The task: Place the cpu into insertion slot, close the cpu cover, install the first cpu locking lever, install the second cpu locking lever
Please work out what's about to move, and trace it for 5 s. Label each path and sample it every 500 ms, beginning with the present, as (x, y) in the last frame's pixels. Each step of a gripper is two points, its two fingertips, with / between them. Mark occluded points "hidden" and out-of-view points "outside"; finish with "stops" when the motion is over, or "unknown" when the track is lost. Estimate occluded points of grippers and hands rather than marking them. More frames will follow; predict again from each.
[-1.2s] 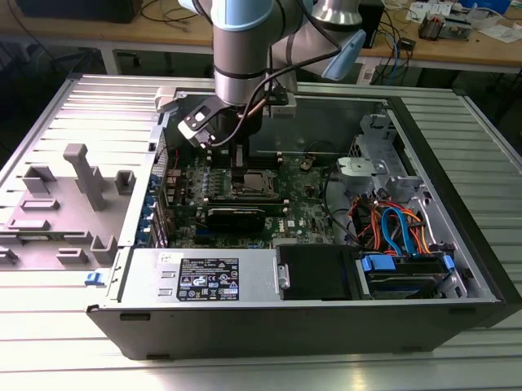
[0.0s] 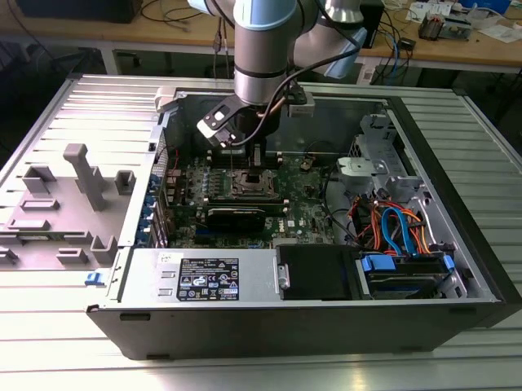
gripper: (253, 181)/(253, 180) (253, 181)/(253, 180) (253, 181)/(253, 180) (253, 181)/(253, 180) (253, 180)/(253, 180) (254, 175)/(254, 174) (254, 170)/(254, 170) (254, 170)/(254, 169) stops

